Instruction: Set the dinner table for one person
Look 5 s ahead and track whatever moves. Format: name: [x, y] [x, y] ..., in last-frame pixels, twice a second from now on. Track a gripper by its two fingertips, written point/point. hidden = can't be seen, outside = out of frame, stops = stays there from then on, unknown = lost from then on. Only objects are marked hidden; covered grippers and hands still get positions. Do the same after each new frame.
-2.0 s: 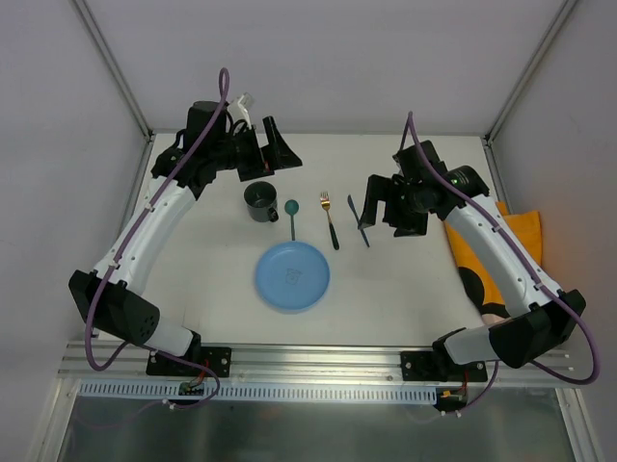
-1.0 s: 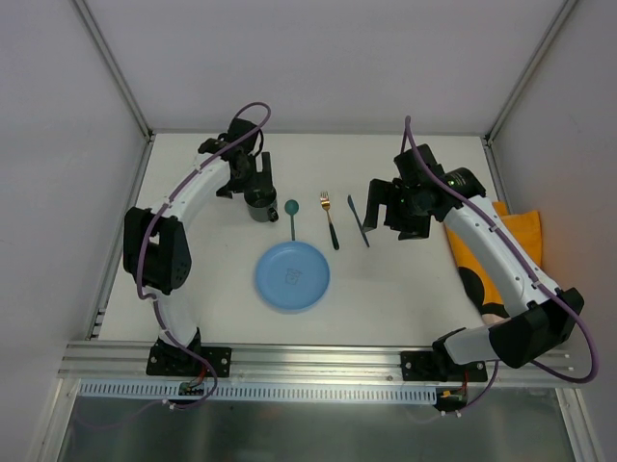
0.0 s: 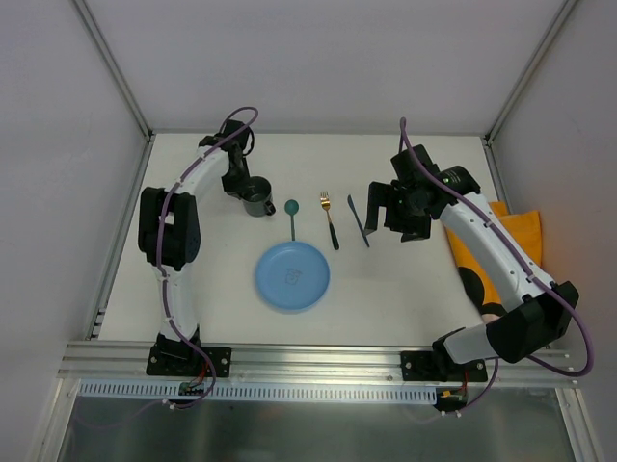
dark green mug: [257, 196] [208, 196] [179, 197] [168, 198] stops
blue plate: [292, 276] [292, 276] [292, 276] [292, 276] [292, 276] [292, 276] [290, 274] [286, 267] [237, 250] [197, 252] [150, 258]
robot's left gripper: [242, 198]/[243, 197] [189, 198]/[190, 198] [156, 204]/[157, 204] [145, 203]/[172, 184] [201, 226]/[231, 212] [230, 275]/[257, 264] [254, 282]/[274, 278] [262, 274]/[263, 273] [207, 265]/[208, 264] [171, 276]/[172, 275] [131, 296]/[151, 268]
robot's right gripper: [367, 233]/[403, 238] [367, 234]/[402, 239] [367, 234]/[402, 239] [366, 235]/[401, 240] [364, 242]/[399, 246] [369, 254]/[403, 259] [371, 257]/[405, 262] [372, 256]/[406, 260] [368, 251]/[403, 255] stops

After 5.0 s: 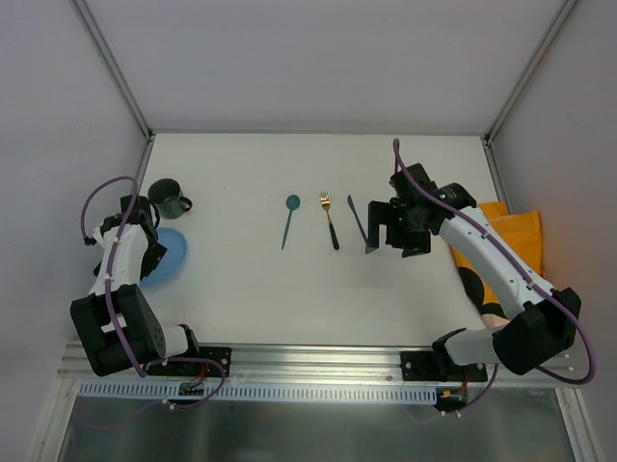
teal spoon: [289, 218] [289, 218] [289, 218] [289, 218] [289, 218] [289, 218] [289, 218] [270, 224] [245, 236] [234, 250] [233, 254]
gold fork with dark handle: [330, 220] [330, 220] [330, 220] [330, 220] [326, 221] [321, 222] [316, 223] [287, 227] [254, 235] [243, 246] [242, 248]
dark blue knife: [359, 220] [359, 220] [359, 220] [359, 220] [349, 219] [335, 217] [320, 215] [286, 217] [246, 225] [226, 239] [223, 244]
robot's left gripper: [131, 295]/[152, 268] [141, 244]/[166, 217] [300, 201]/[302, 200] [354, 215]/[355, 215] [375, 220]/[376, 220] [365, 228]/[366, 228] [334, 224]/[335, 224] [295, 217]/[295, 217] [251, 225]/[252, 224] [218, 238]/[219, 238] [253, 207]/[254, 207]
robot's right gripper: [369, 251]/[403, 254] [367, 251]/[401, 254] [370, 249]/[403, 252] [377, 249]/[413, 253] [385, 258]/[421, 263] [389, 262]/[425, 267] [388, 262]/[424, 268] [385, 262]/[421, 267] [380, 256]/[416, 262] [378, 254]/[414, 260] [374, 252]/[409, 258]

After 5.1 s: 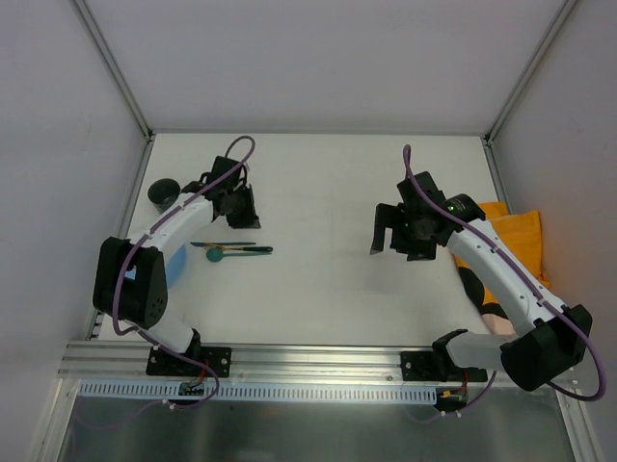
blue plate: [149, 260] [149, 260] [149, 260] [149, 260] [147, 260] [134, 263] [124, 265] stops
teal spoon: [233, 254] [233, 254] [232, 253] [216, 245] [202, 239] hidden hidden hidden hidden hidden hidden
gold fork with dark handle: [242, 248] [242, 248] [242, 247] [221, 237] [201, 227] [188, 227] [178, 226] stops
dark blue knife: [223, 244] [223, 244] [224, 244] [209, 237] [197, 232] hidden hidden hidden hidden hidden hidden
robot's left gripper: [259, 225]/[260, 225] [261, 257]/[262, 257] [261, 254]/[262, 254] [234, 238]/[235, 238] [204, 235]/[205, 235] [230, 210]/[260, 203] [287, 211]/[315, 208] [292, 214]/[319, 210] [288, 221]/[315, 217] [287, 221]/[314, 217] [285, 227]/[311, 222]
robot's right gripper: [374, 251]/[408, 257] [373, 251]/[408, 257] [374, 247]/[409, 253] [381, 244]/[416, 250] [379, 240]/[414, 246] [410, 234]/[447, 245] [442, 250]/[474, 269] [451, 239]/[477, 260] [471, 253]/[471, 253] [449, 240]/[474, 261] [449, 245]/[465, 258]

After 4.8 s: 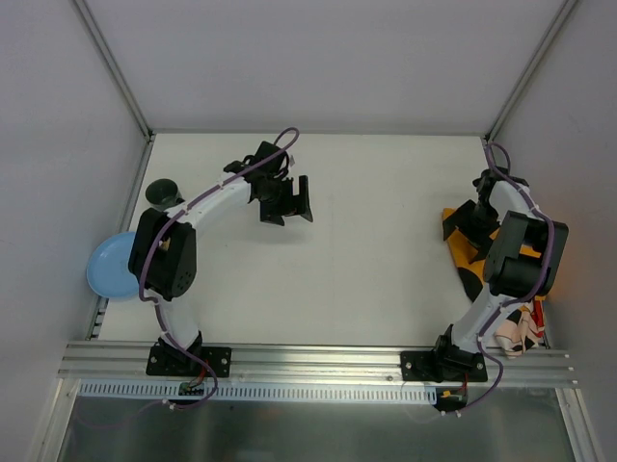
robot's left gripper: [286, 224]/[313, 219] [284, 231]/[310, 226] [299, 227]/[324, 220] [364, 224]/[383, 211] [355, 233]/[375, 220] [321, 233]/[341, 222] [303, 220]/[328, 217] [280, 212]/[308, 215] [268, 240]/[294, 245] [270, 257]/[293, 260] [276, 265]/[298, 267]
robot's right gripper: [448, 240]/[472, 262] [461, 252]/[461, 252] [452, 233]/[477, 255] [448, 210]/[475, 238] [470, 267]/[495, 296] [508, 282]/[521, 315] [411, 214]/[441, 222] [419, 248]/[450, 260] [486, 269]/[508, 300] [524, 301]/[538, 335] [541, 311]/[540, 346]

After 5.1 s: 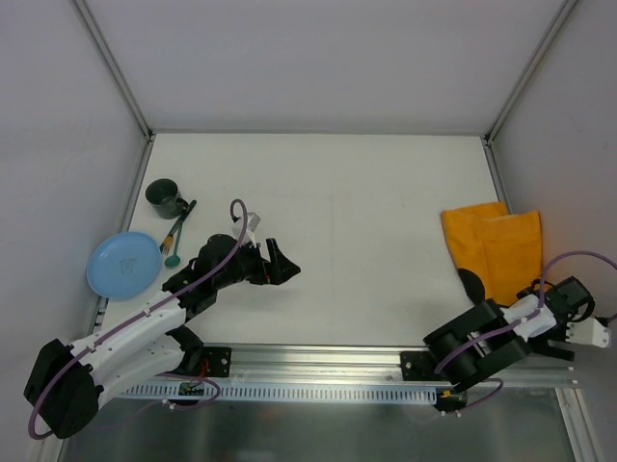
orange cartoon placemat: [501, 271] [500, 270] [455, 176] [454, 176] [453, 175] [453, 175] [450, 179] [443, 188] [409, 207] [375, 225] [371, 227]
robot's left gripper: [277, 266]/[299, 268] [276, 271]/[298, 272] [277, 269]/[298, 270] [275, 268]/[298, 268] [274, 269]/[296, 269] [273, 268]/[296, 269] [273, 269]/[296, 268] [275, 264]/[298, 264] [277, 261]/[300, 260] [275, 280]/[296, 277] [310, 279]/[332, 277]
robot's right gripper: [539, 313]/[535, 347] [536, 312]/[533, 340] [451, 211]/[470, 233] [412, 219]/[437, 235] [432, 217]/[455, 235] [431, 212]/[450, 227] [435, 220]/[435, 220] [410, 200]/[410, 200] [353, 247]/[353, 247] [293, 229]/[325, 228] [351, 239]/[387, 243]

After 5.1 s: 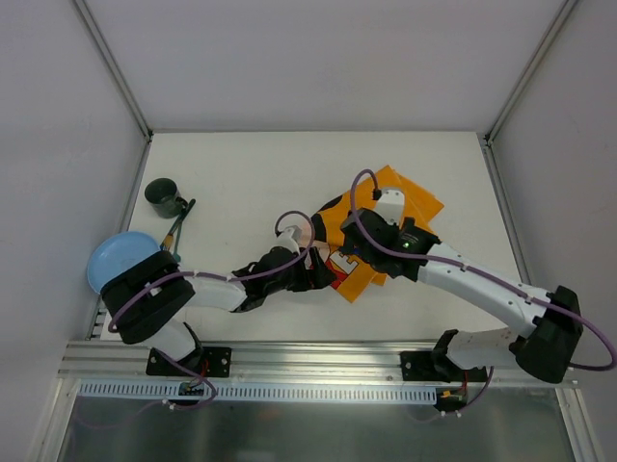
orange cartoon placemat: [371, 227] [376, 227] [381, 227] stops
robot's left gripper: [313, 278]/[336, 276] [345, 279]/[362, 278] [354, 277]/[355, 277] [358, 266]/[359, 266] [360, 228]/[360, 228] [354, 226]/[355, 226] [350, 228]/[351, 228] [344, 228]/[345, 229] [342, 230]/[343, 230] stops
robot's right gripper: [354, 240]/[391, 245] [385, 257]/[421, 265] [388, 263]/[424, 272] [389, 277]/[425, 286] [387, 285]/[424, 294] [374, 247]/[412, 257] [382, 256]/[412, 272] [371, 233]/[389, 247] [364, 228]/[376, 241] [361, 234]/[373, 246] [364, 242]/[365, 242]

